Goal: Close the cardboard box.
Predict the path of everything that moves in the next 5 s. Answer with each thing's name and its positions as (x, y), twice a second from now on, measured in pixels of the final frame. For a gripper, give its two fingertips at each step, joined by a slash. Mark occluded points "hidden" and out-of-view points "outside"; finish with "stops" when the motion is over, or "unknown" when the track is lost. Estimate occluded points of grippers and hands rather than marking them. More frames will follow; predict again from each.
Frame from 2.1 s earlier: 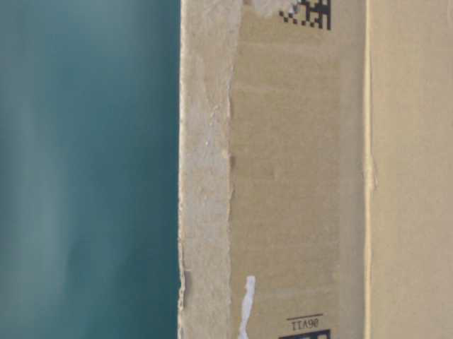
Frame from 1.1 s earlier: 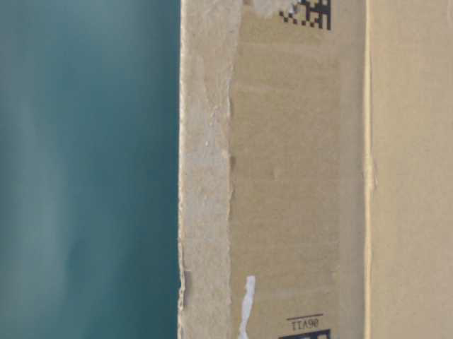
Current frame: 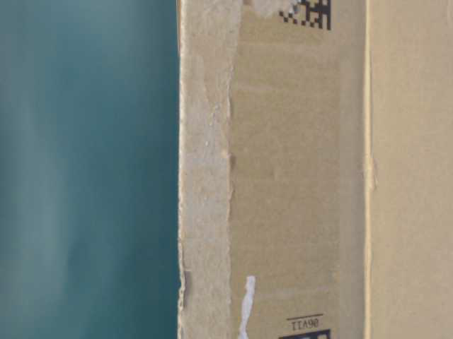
cardboard box: (316, 169) (316, 169) (316, 169) (316, 169) (316, 169) (316, 169) (316, 169) (316, 169) (315, 169) (315, 169) (340, 171)
left gripper: outside outside outside (252, 212)/(252, 215) (259, 156)/(259, 158) (275, 147)/(275, 150) (277, 148)/(278, 151) (281, 151)/(283, 154) stops
right gripper: outside outside outside (290, 74)/(290, 74) (290, 74)/(290, 74) (278, 73)/(278, 73) (262, 71)/(262, 71) outside outside outside (271, 35)/(281, 31)

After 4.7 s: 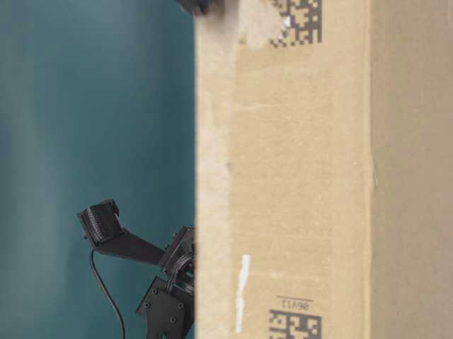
cardboard box: (324, 169) (348, 172) (345, 172) (342, 172) (338, 172) (337, 172) (340, 172) (351, 172) (362, 171) (368, 171) (368, 171)
left gripper: (282, 152)/(285, 155) (282, 152)/(285, 155) (250, 168)/(253, 171) (218, 184)/(221, 188) (186, 200)/(189, 204) (193, 196)/(196, 200) (211, 199)/(213, 203) (242, 212)/(245, 216) (274, 224)/(277, 229) (294, 233)/(298, 239) (296, 238)/(300, 244)
right gripper: (195, 14)/(205, 12) (308, 44)/(317, 39) (309, 46)/(319, 41) (310, 47)/(319, 42) (310, 48)/(320, 43) (310, 48)/(320, 43) (308, 49)/(318, 44) (304, 53)/(314, 48) (300, 56)/(310, 52) (298, 60)/(308, 55) (299, 63)/(309, 58)

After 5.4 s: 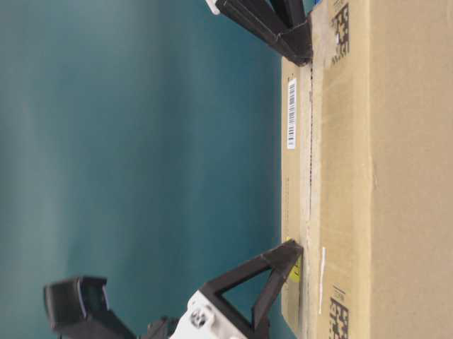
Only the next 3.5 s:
left gripper: (297, 242)/(302, 249) (247, 284)/(255, 289) (278, 307)/(288, 312) (299, 303)/(309, 309) stops

